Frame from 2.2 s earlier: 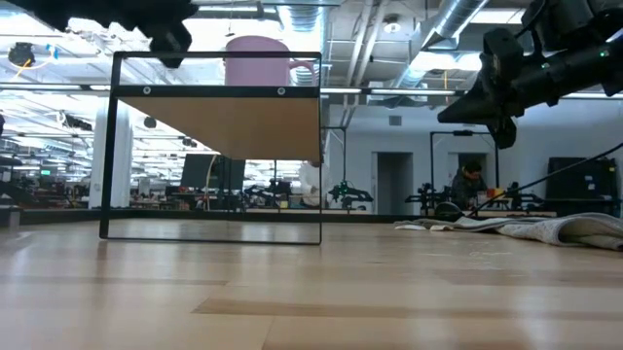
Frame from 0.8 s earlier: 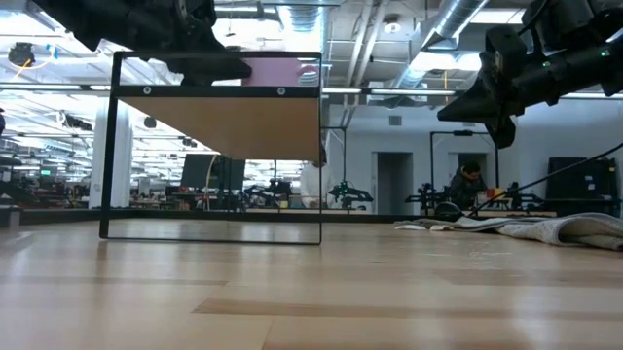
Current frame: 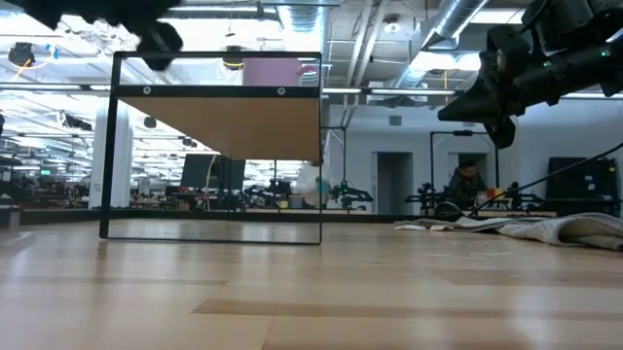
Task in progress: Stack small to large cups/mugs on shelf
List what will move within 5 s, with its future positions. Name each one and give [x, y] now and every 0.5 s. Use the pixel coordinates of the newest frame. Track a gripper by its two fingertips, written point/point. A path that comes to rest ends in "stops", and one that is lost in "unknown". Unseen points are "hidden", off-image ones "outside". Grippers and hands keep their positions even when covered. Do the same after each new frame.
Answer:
robot's left gripper: [183, 3]/[182, 2] outside outside outside outside outside outside outside outside outside outside

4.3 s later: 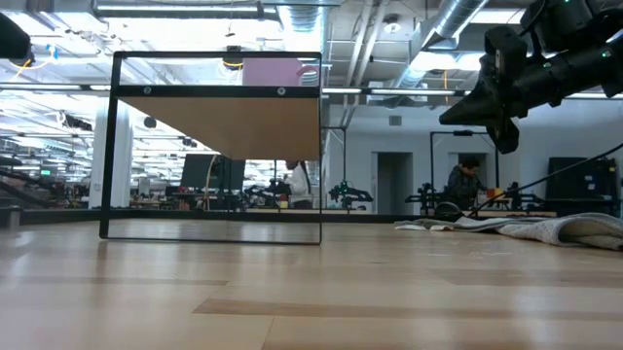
clear glass mug: hidden hidden hidden hidden hidden hidden hidden hidden hidden [140, 5] [179, 17]

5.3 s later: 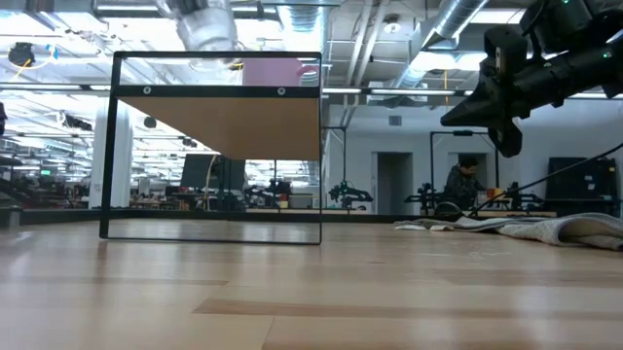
clear glass mug: [202, 24] [212, 37] [222, 50] [219, 52] [216, 55] stops
robot's left gripper: [199, 24]/[199, 24] [232, 47]/[232, 47] [227, 58]/[227, 58] [216, 61]/[216, 61] [216, 61]/[216, 61] [219, 61]/[219, 59] [221, 68]/[219, 57] [227, 54]/[223, 40] outside outside outside
robot's right gripper: [443, 120]/[443, 121] [451, 134]/[451, 134] [454, 138]/[454, 139] [454, 138]/[454, 139] [454, 138]/[454, 139] [454, 138]/[454, 138] [454, 138]/[454, 138] [457, 142]/[457, 143] [458, 143]/[458, 144] [445, 119]/[445, 119] [445, 118]/[445, 118]

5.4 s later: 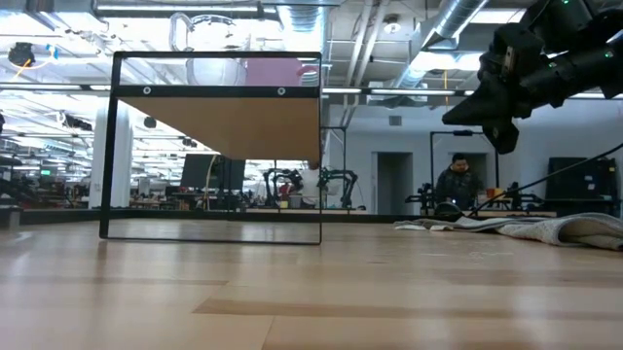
robot's left gripper: outside outside [165, 14]/[165, 12] [163, 51]/[163, 51] [167, 76]/[167, 76] [159, 91]/[159, 91] [160, 109]/[161, 109] [165, 108]/[165, 108] [166, 108]/[166, 108] [166, 108]/[166, 108] [157, 126]/[157, 126]
robot's right gripper: [445, 118]/[445, 118] [445, 118]/[445, 118] [437, 103]/[437, 104] [438, 100]/[438, 100] [451, 111]/[451, 112] [454, 116]/[454, 116] [454, 119]/[454, 119] [456, 132]/[456, 133] [461, 151]/[461, 151] [473, 177]/[473, 178] [473, 177]/[473, 178]

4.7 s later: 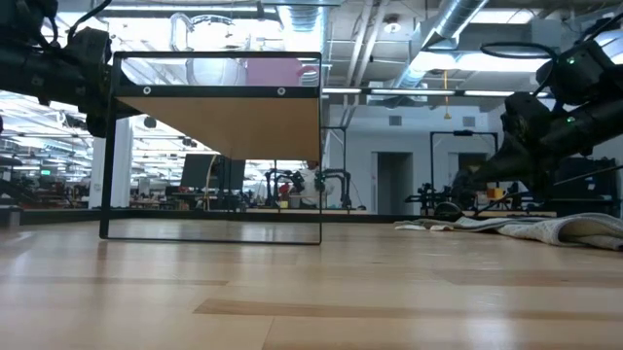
robot's left gripper: [165, 109]/[165, 109] [157, 126]/[157, 126] [156, 124]/[156, 124] [150, 119]/[150, 119] stops

